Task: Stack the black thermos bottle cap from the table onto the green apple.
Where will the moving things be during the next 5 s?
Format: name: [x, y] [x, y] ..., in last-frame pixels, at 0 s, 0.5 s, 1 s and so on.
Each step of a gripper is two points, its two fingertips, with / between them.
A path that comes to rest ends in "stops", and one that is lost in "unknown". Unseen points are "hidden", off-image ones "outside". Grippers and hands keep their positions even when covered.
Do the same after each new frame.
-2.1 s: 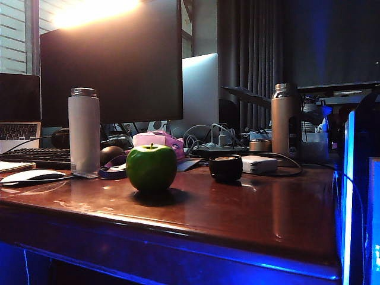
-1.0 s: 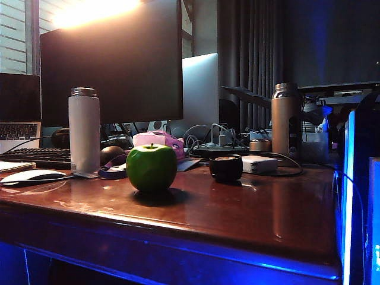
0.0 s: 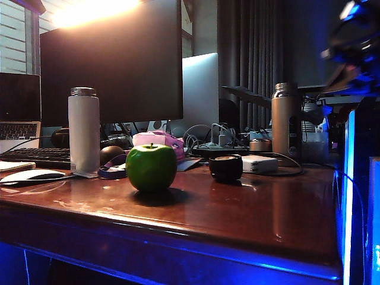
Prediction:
black thermos bottle cap: [226, 169] [226, 169] [226, 169] [226, 169] [226, 169] [226, 169] [227, 169] [227, 167] [226, 150] [198, 127] [168, 118]
robot's right gripper: [330, 88]/[331, 88] [274, 124]/[304, 127] [244, 136]/[268, 140] [226, 158]/[248, 155] [218, 160]/[240, 155] [214, 166]/[236, 161] [216, 168]/[237, 163] [219, 168]/[236, 163] [218, 154]/[235, 150] [202, 116]/[220, 118] [159, 113]/[179, 116]

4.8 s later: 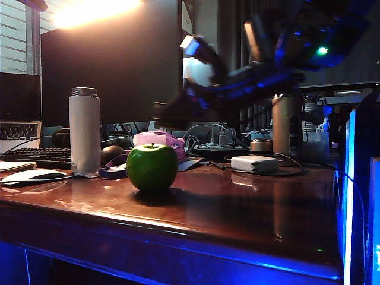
black thermos bottle cap: [172, 116] [161, 122] [152, 129] [153, 131] stops
robot's right gripper: [165, 112]/[184, 116] [156, 120]/[176, 124] [142, 125]/[163, 127] [143, 131]/[163, 129] [142, 140]/[166, 138] [141, 140]/[166, 138] [141, 137]/[166, 135] [143, 142]/[167, 141] [147, 137]/[171, 135] [156, 145]/[180, 140] [171, 148]/[194, 142]

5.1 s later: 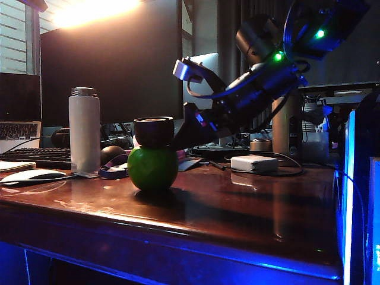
robot's left gripper: [51, 6]/[51, 6] [51, 6]/[51, 6] [51, 6]/[51, 6] [51, 6]/[51, 6] [51, 6]/[51, 6] [51, 6]/[51, 6] [51, 6]/[51, 6] [51, 6]/[51, 6] [51, 6]/[51, 6] [49, 7]/[49, 7] outside
robot's right gripper: [171, 147]/[194, 141] [191, 137]/[214, 130] [241, 82]/[242, 82] [303, 37]/[304, 37] [363, 50]/[364, 50] outside outside outside stops

